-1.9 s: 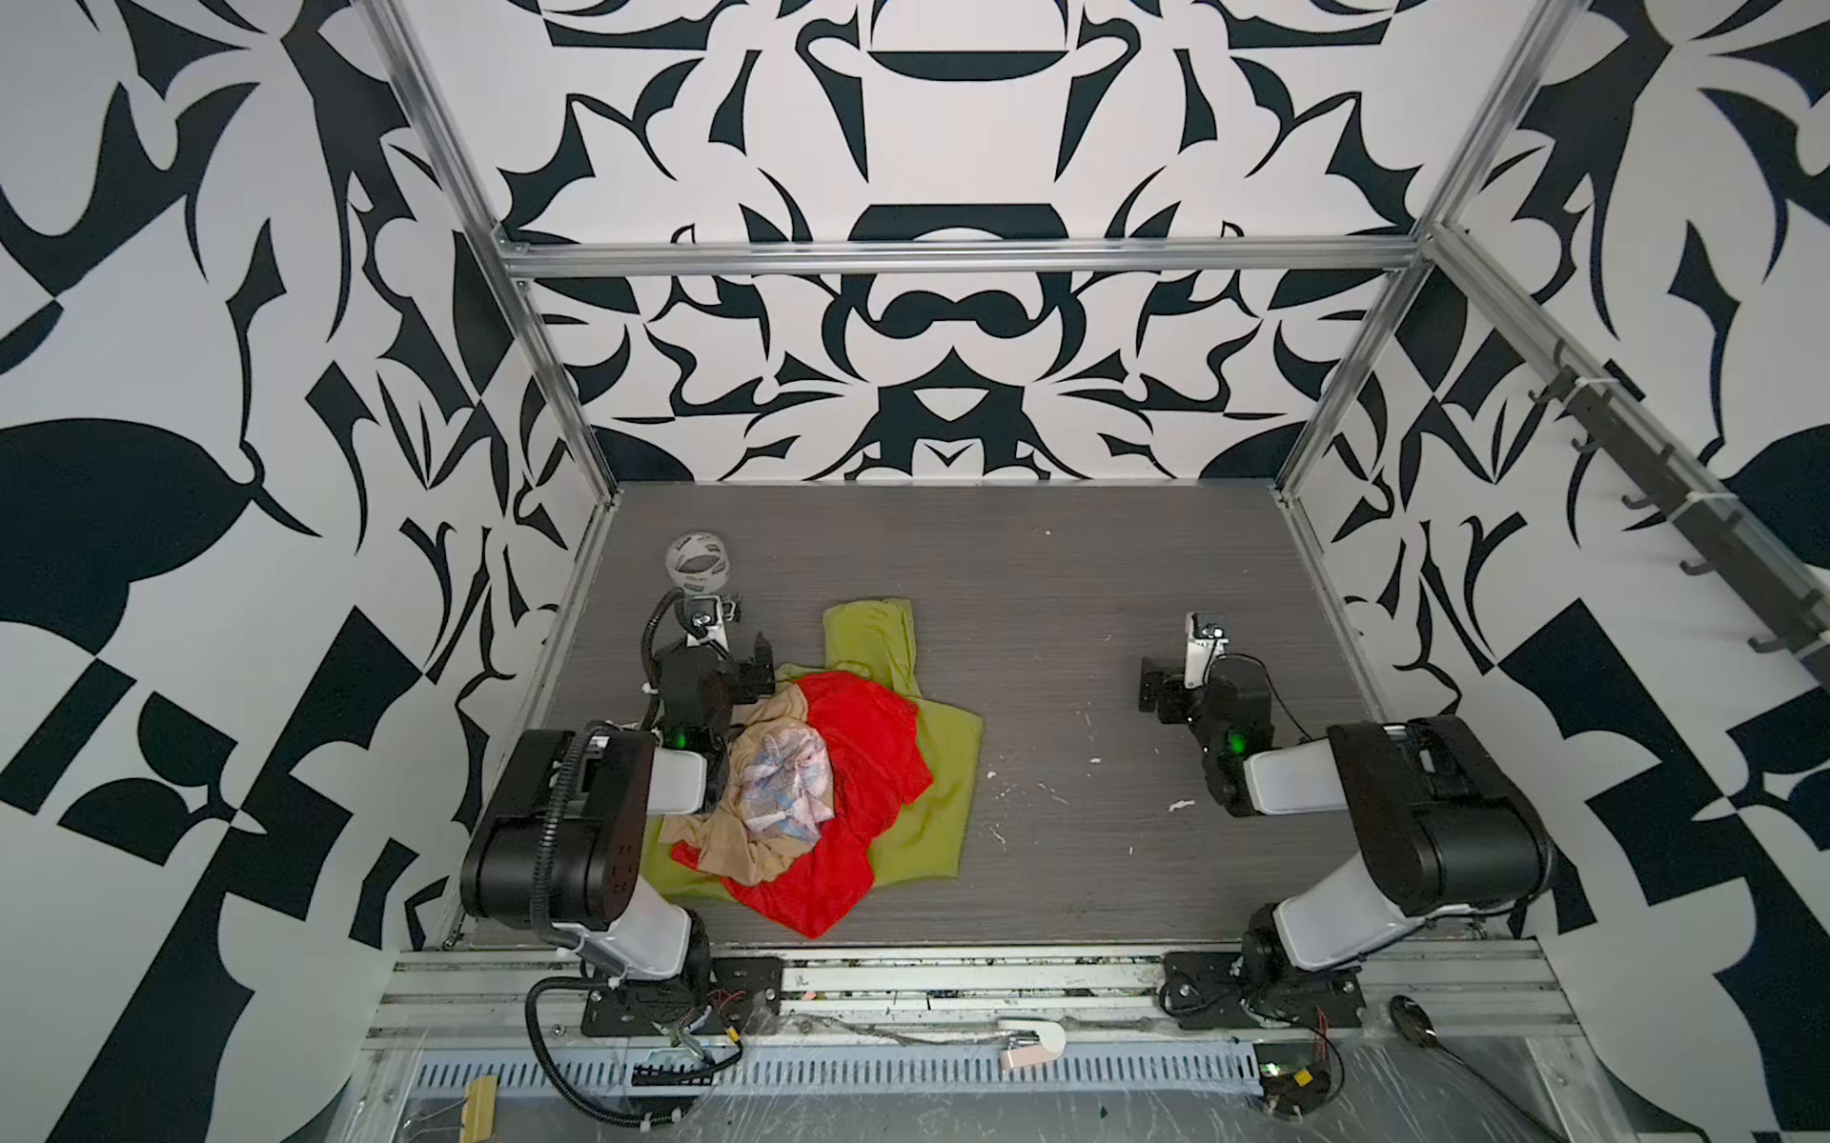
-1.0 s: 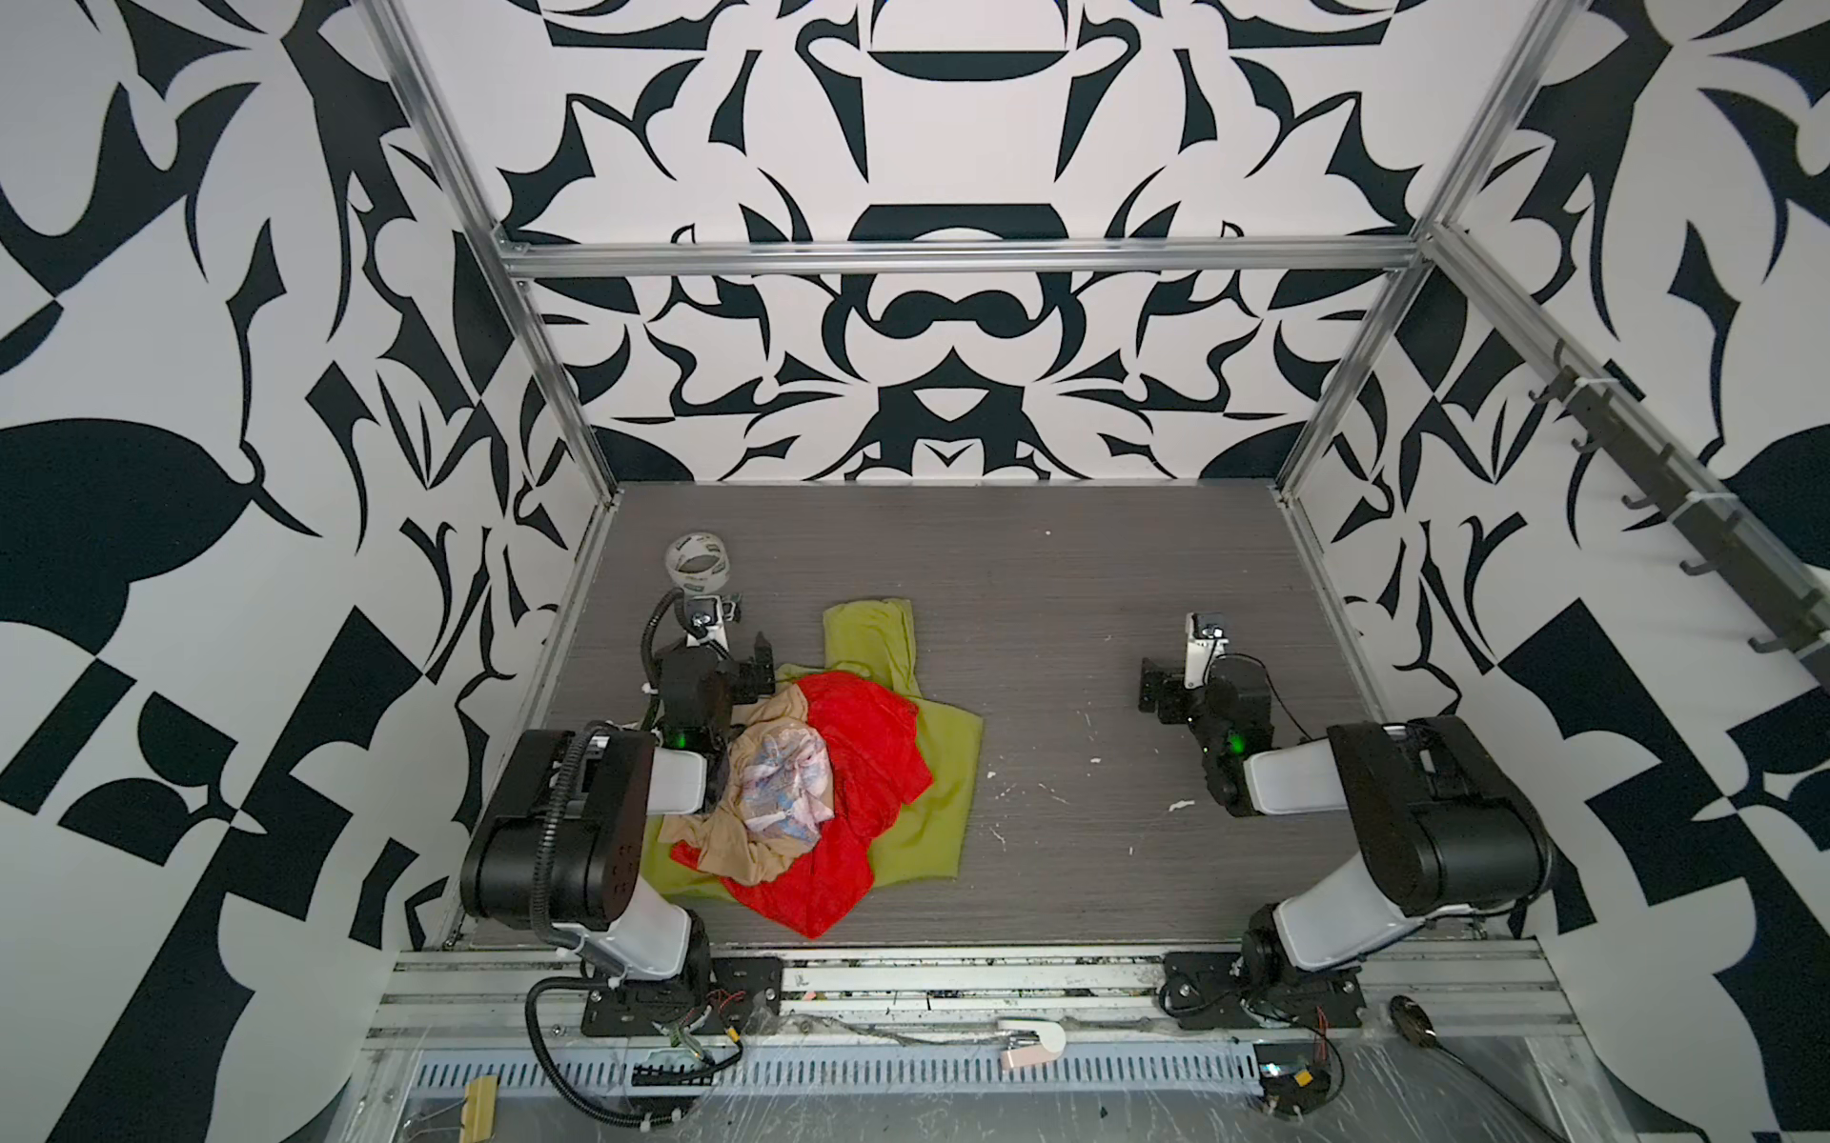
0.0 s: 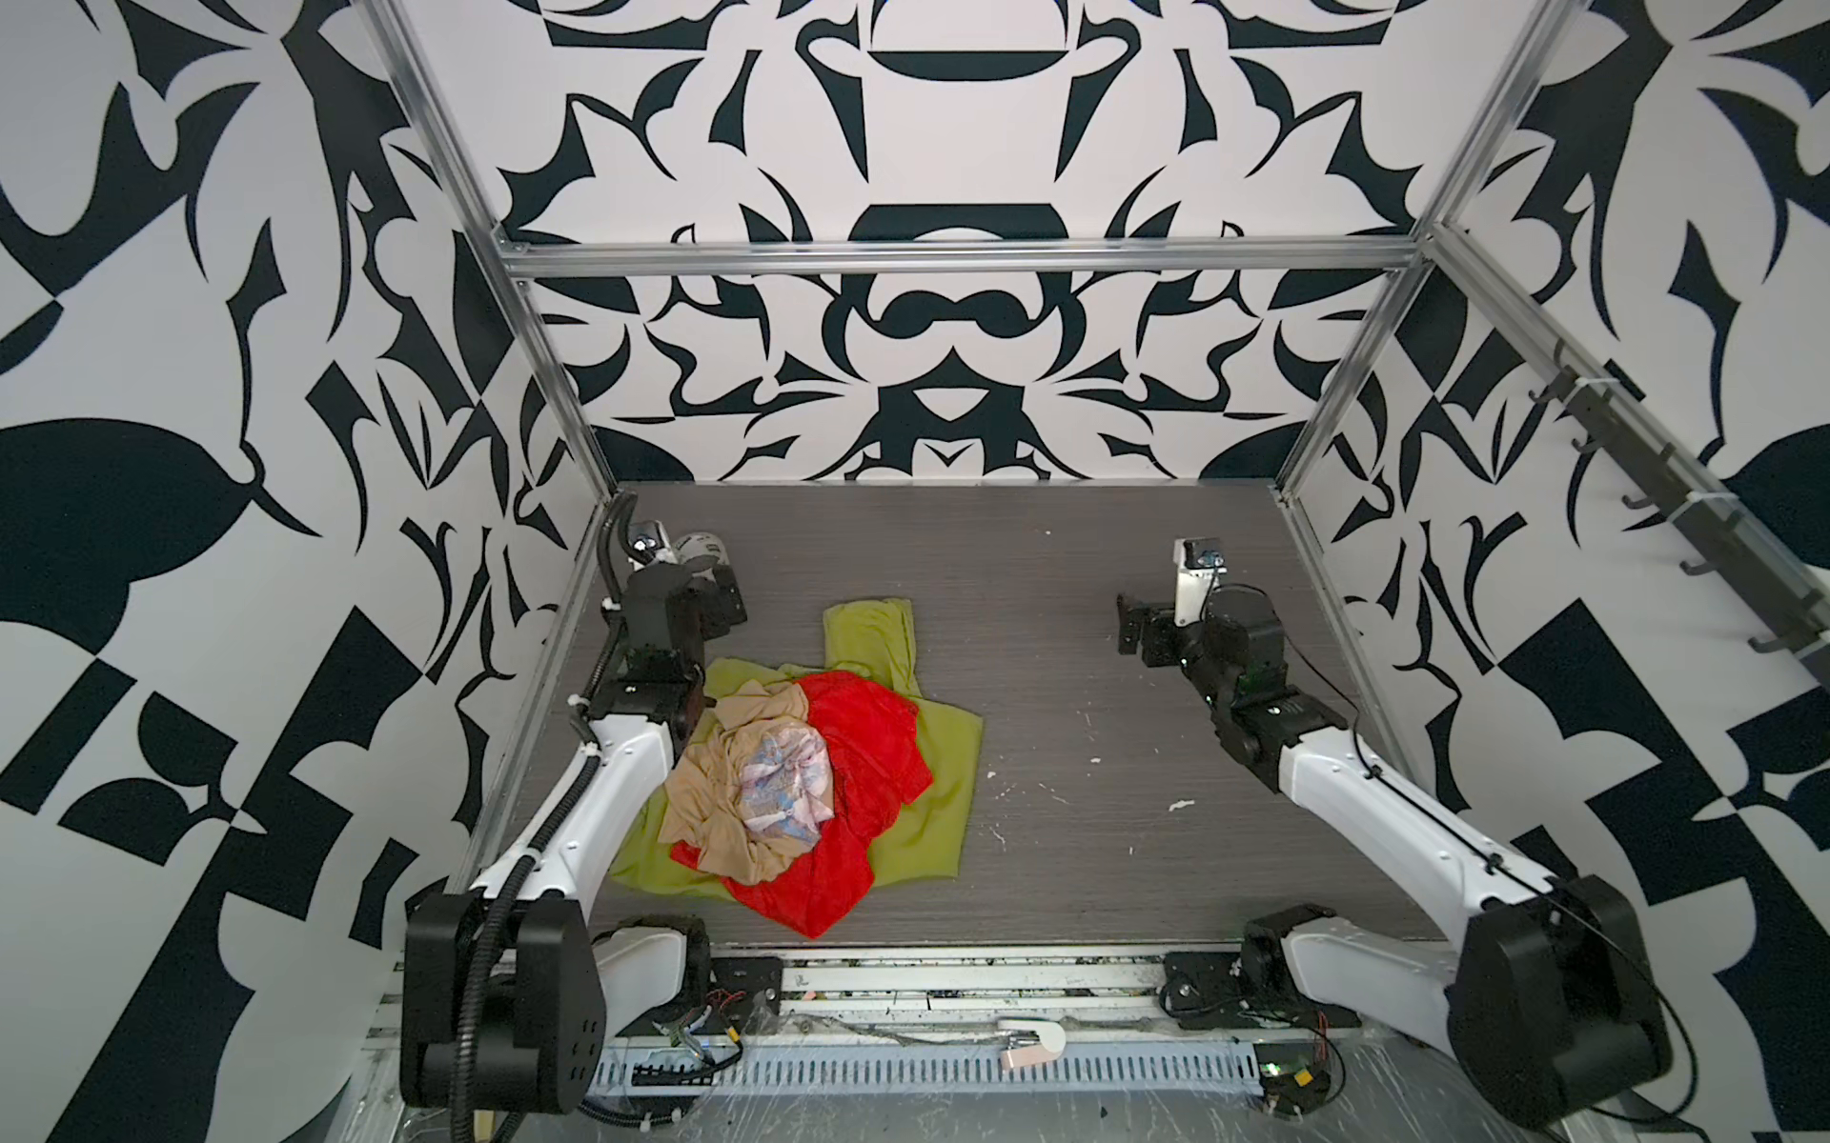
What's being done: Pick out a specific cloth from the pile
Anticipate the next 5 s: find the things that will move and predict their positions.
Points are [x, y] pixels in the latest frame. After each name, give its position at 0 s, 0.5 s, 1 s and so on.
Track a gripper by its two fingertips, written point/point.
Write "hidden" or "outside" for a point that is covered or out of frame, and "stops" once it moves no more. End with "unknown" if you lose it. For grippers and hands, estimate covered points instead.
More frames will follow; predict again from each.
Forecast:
left gripper: [726, 563]/[686, 563] [772, 622]/[732, 620] [790, 664]/[752, 661] [792, 683]/[750, 678] [792, 689]/[752, 680] [792, 689]/[752, 680] [794, 682]/[754, 674] [795, 677]/[755, 668] stops
right gripper: [1121, 594]/[1167, 594] [964, 725]/[1000, 699] [907, 788]/[934, 748] [887, 806]/[913, 764] [869, 806]/[895, 766] [864, 803]/[889, 766] [866, 790]/[885, 764] [866, 777]/[878, 763] [860, 761]/[868, 752] [853, 741]/[862, 733] [850, 719]/[858, 710]

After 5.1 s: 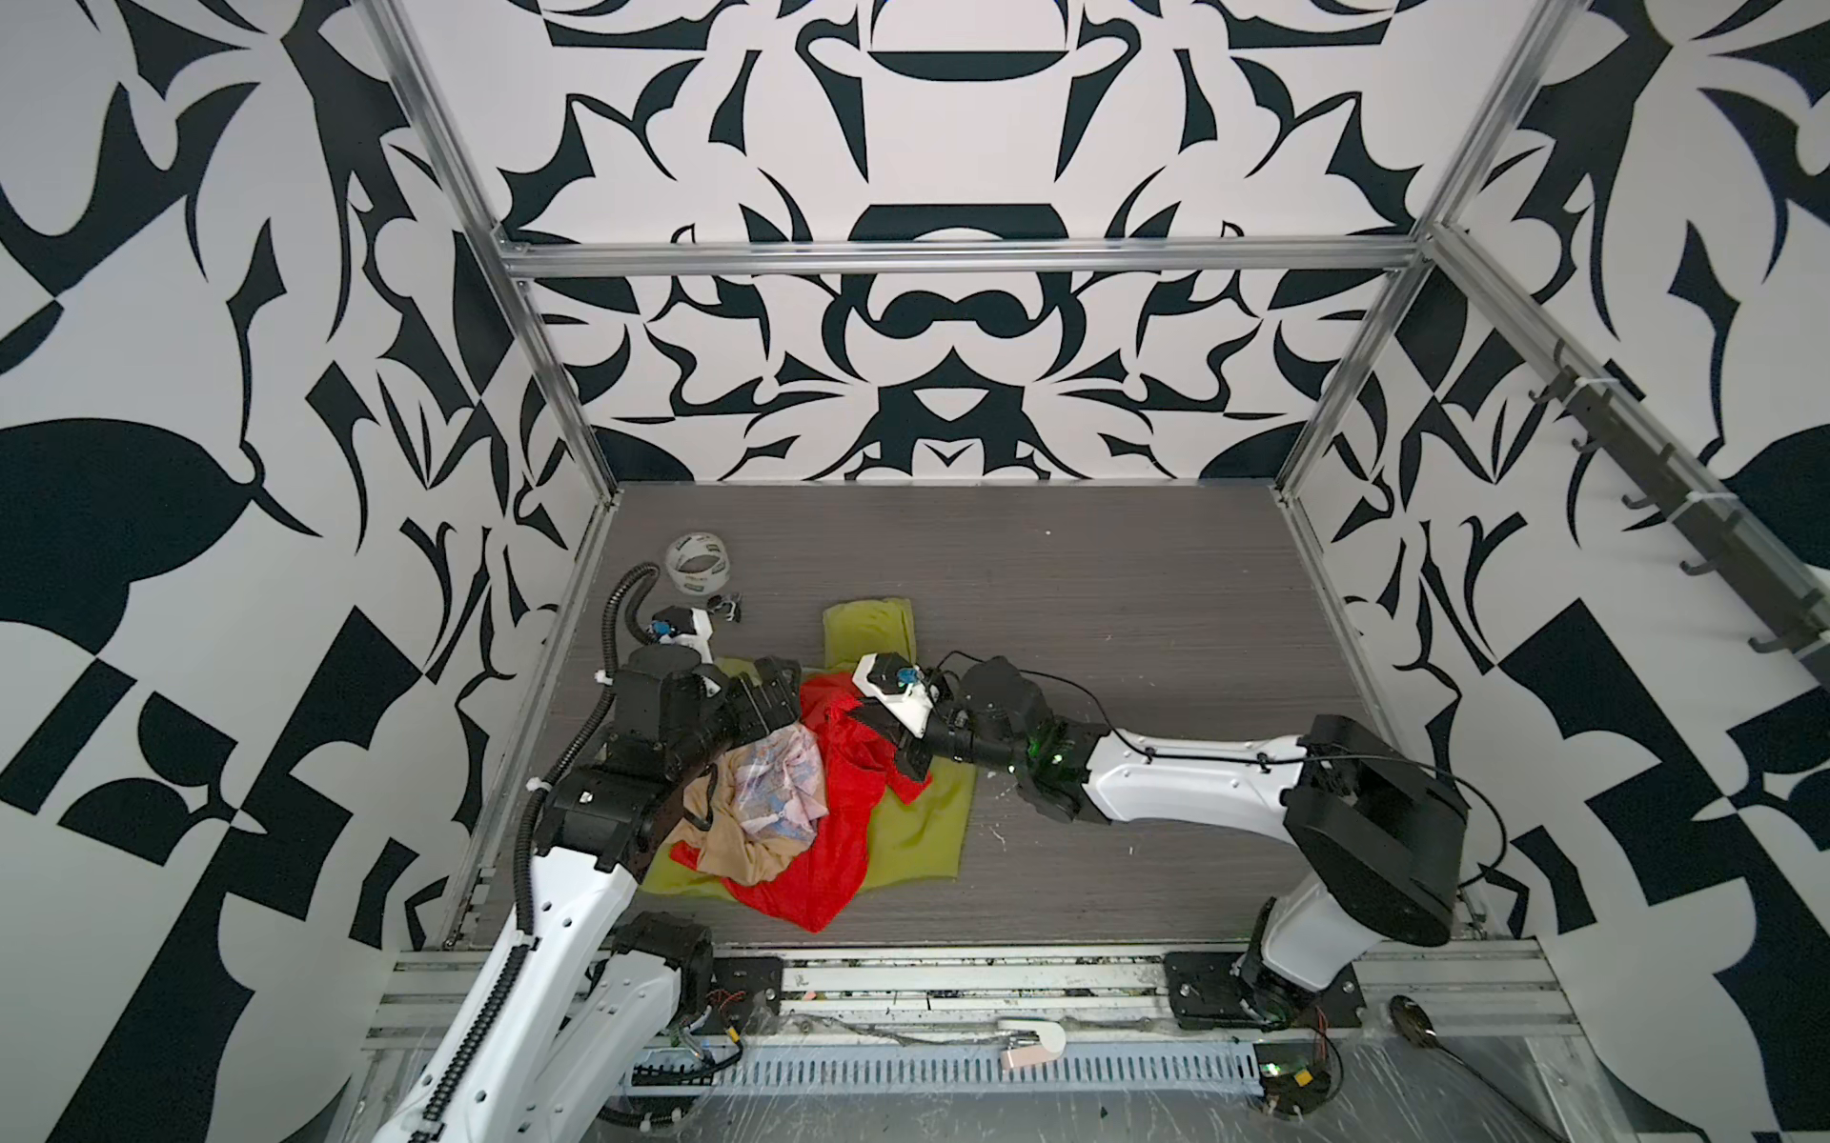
red cloth: [818, 783] [818, 781] [818, 776] [818, 772] [819, 768] [822, 763] [826, 757] [829, 752] [832, 743] [832, 729] [835, 722]
tan cloth: [738, 786] [735, 788] [733, 789] [730, 789] [728, 788] [725, 784] [720, 780] [715, 777] [706, 777] stops
pale lilac patterned cloth: [778, 780] [771, 785] [762, 788] [756, 791] [750, 794] [743, 798] [735, 800] [726, 800] hidden hidden hidden
left gripper: [798, 663]/[758, 663] [798, 665]/[760, 663] [800, 666]/[763, 663] [805, 666]/[766, 663] [810, 662]/[770, 660] [811, 659]/[772, 659] [809, 657]/[772, 657] [818, 654]/[781, 654] [829, 663]/[778, 660] [838, 677]/[801, 674] [827, 673]/[808, 670]
right gripper: [849, 714]/[858, 706] [852, 695]/[858, 687] [848, 682]/[853, 674] [844, 673]/[850, 665] [842, 665]/[848, 657] [844, 656]/[850, 647] [846, 646]/[852, 637] [849, 637]/[855, 629] [855, 632]/[861, 623] [855, 614]/[861, 606] [852, 612]/[858, 603]

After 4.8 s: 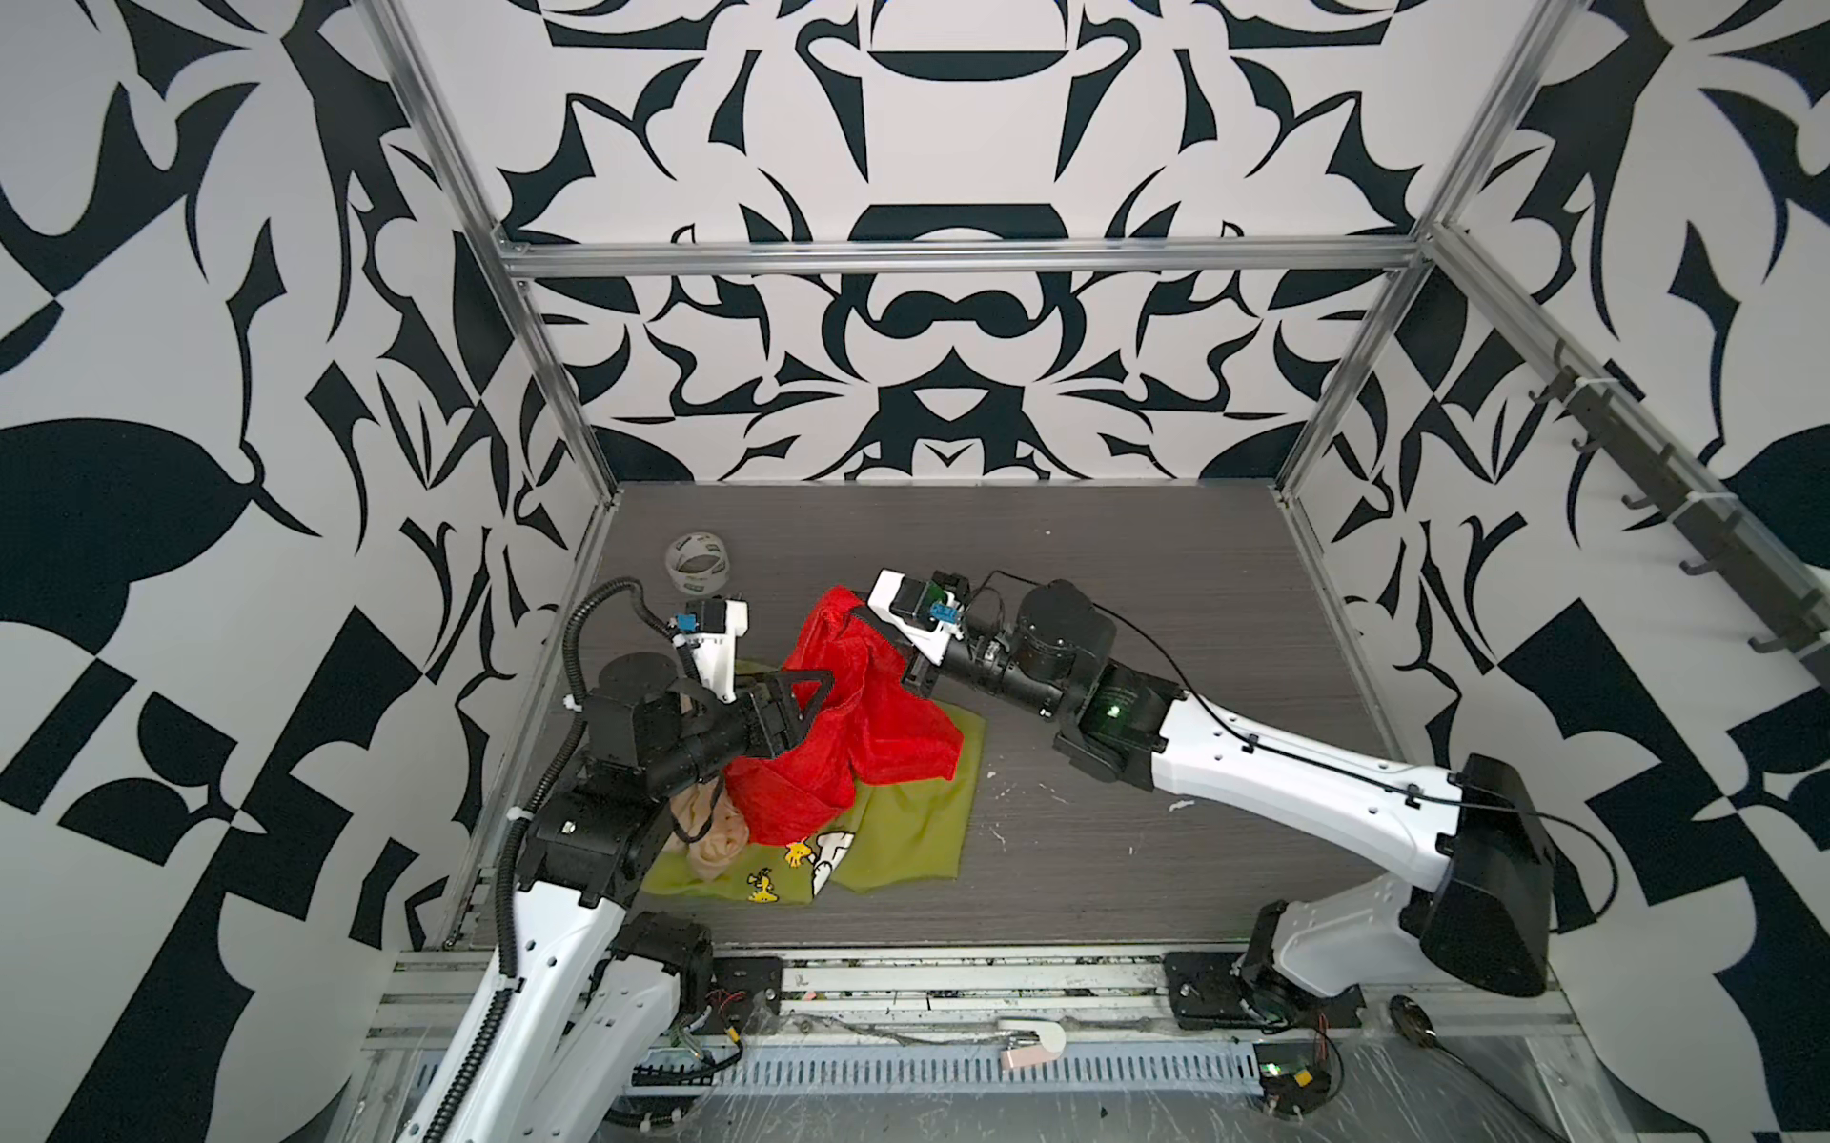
red cloth: [835, 723] [835, 719] [837, 712] [838, 702] [838, 698] [826, 695] [833, 686] [846, 673] [879, 654] [909, 648] [929, 646]
left gripper: [832, 674]/[809, 672] [820, 671]/[806, 668] [810, 661]/[802, 658] [807, 644]/[798, 641] [809, 626]/[800, 624] [823, 605]/[814, 602] [848, 584]/[840, 581] [876, 560]/[867, 557] [897, 529]/[888, 526] [924, 510]/[915, 505] [954, 493]/[945, 487]
right gripper: [852, 612]/[858, 603] [852, 612]/[858, 603] [854, 610]/[860, 601] [866, 602]/[872, 593] [872, 605]/[877, 596] [890, 626]/[898, 616] [906, 629]/[915, 616] [918, 626]/[933, 607] [925, 653]/[976, 586] [953, 658]/[1012, 571] [942, 637]/[1006, 543]

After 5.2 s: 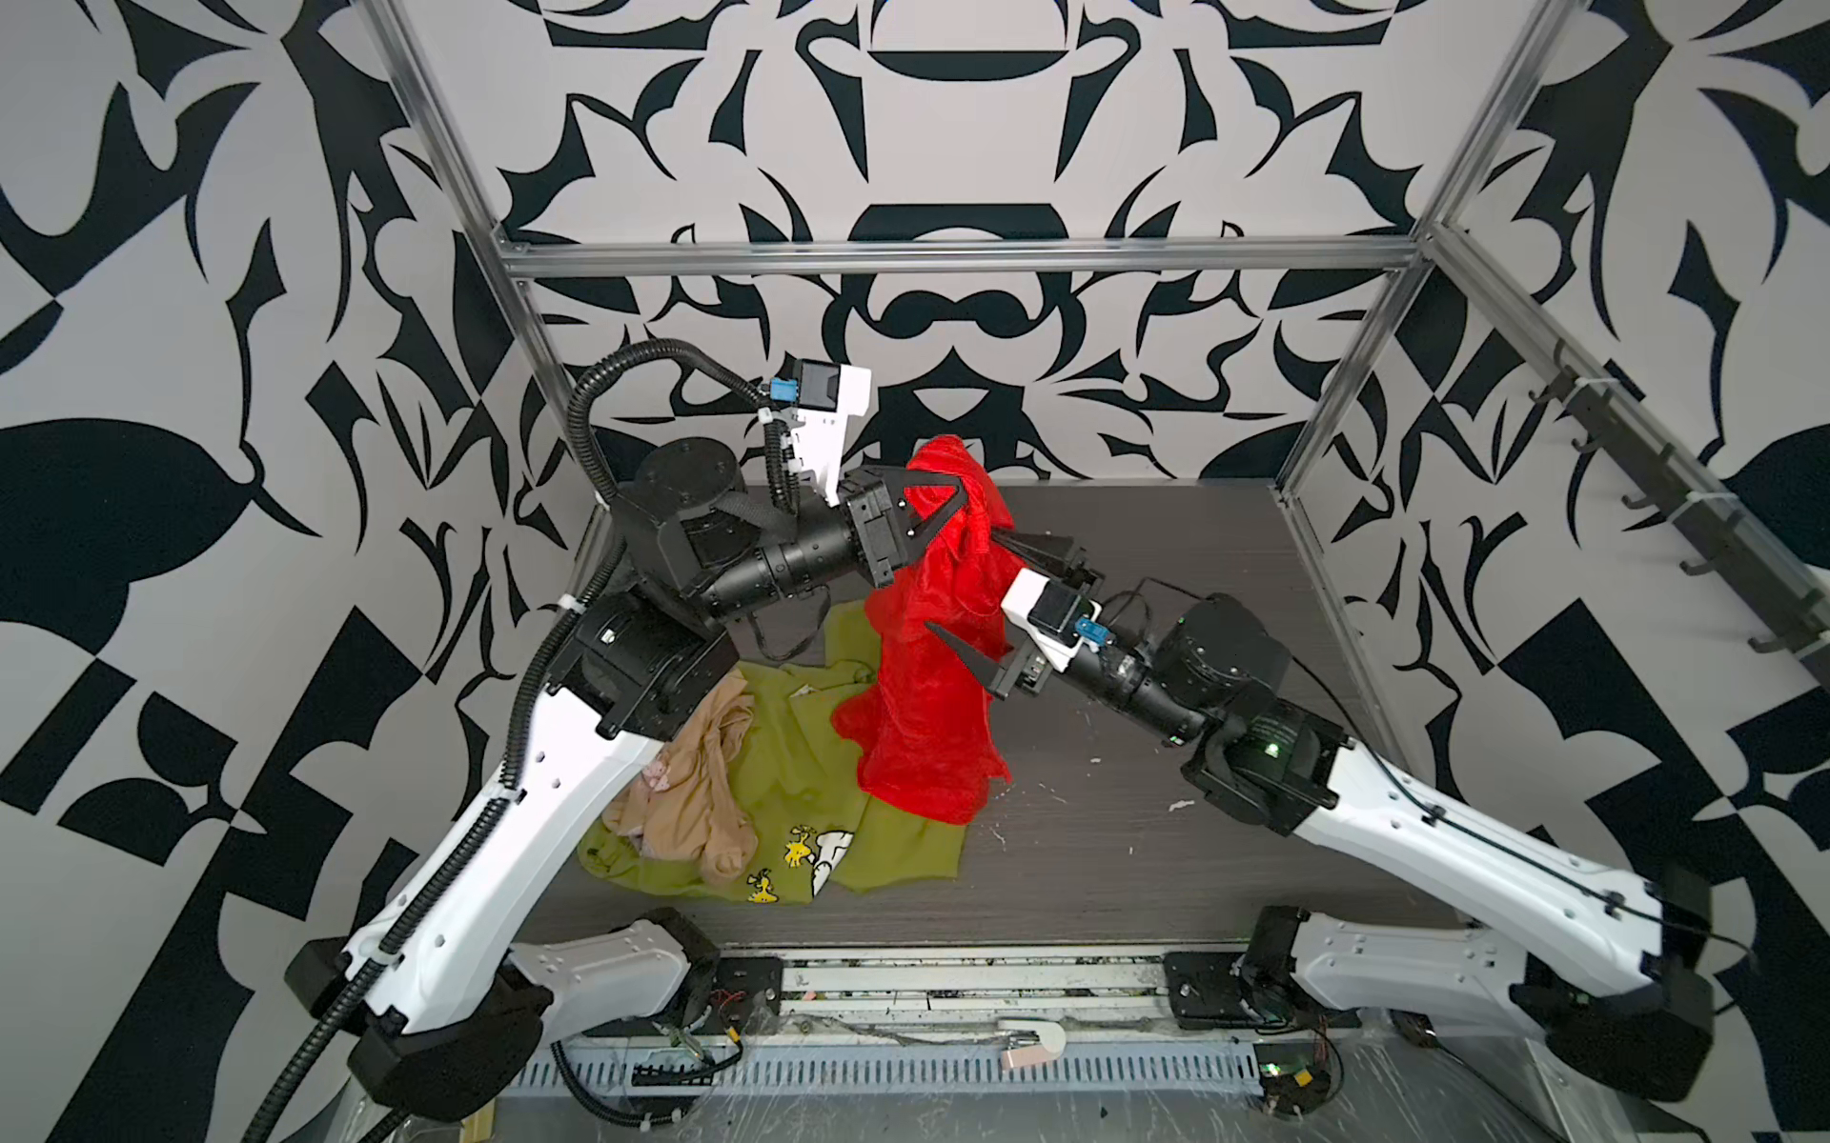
red cloth: [935, 646] [935, 654] [949, 652] [1032, 599] [1116, 532] [1105, 581] [1091, 638] [1084, 660] stops
left gripper: [966, 486]/[958, 480] [1001, 494]/[992, 486] [1020, 486]/[987, 478] [1008, 491]/[969, 457] [993, 513]/[943, 478] [987, 529]/[923, 503] [997, 534]/[930, 514] [1004, 543]/[935, 523] stops
right gripper: [926, 623]/[992, 529] [949, 594]/[998, 543] [976, 573]/[1001, 543] [1068, 511]/[1083, 495] [1145, 447]/[1159, 438] [1124, 513]/[1138, 504] [1110, 582]/[1124, 574] [1112, 623]/[1124, 614] [1127, 646]/[1138, 634] [1127, 623]/[1158, 600] [1152, 630]/[1189, 604]

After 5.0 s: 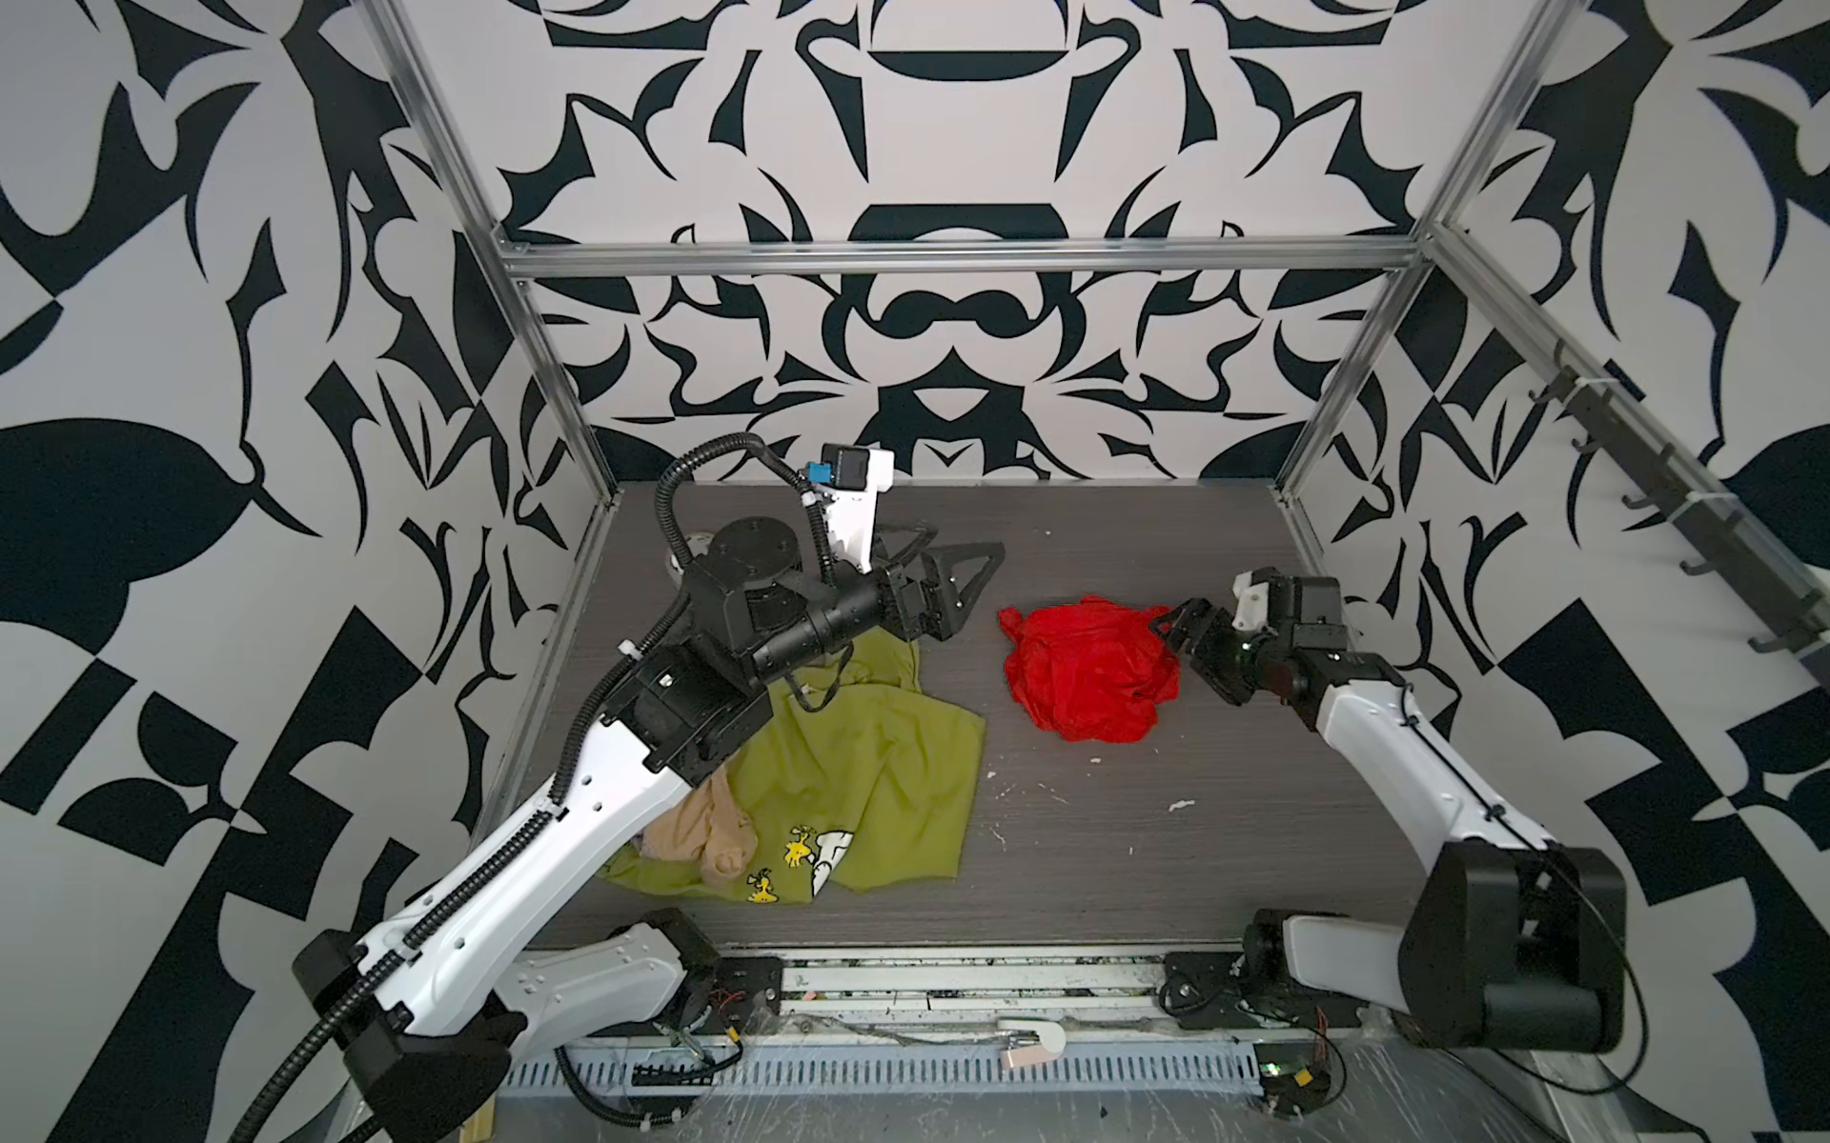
red cloth: [1089, 666] [1092, 666] [1092, 666] [1069, 623] [1052, 585] stops
left gripper: [1006, 546]/[938, 529] [1001, 566]/[932, 549] [989, 571]/[924, 554] [987, 574]/[921, 557] [982, 579]/[914, 559] [901, 624]/[850, 617] [796, 655]/[753, 652] [756, 652]/[713, 652] [745, 645]/[702, 645] [743, 637]/[701, 637] [761, 646]/[718, 643]
right gripper: [1152, 626]/[1189, 600] [1149, 686]/[1175, 660] [1107, 680]/[1149, 654] [1080, 621]/[1123, 597] [1064, 579]/[1104, 558] [1091, 606]/[1126, 579] [1148, 660]/[1189, 654] [1148, 672]/[1190, 672] [1143, 665]/[1186, 665] stops

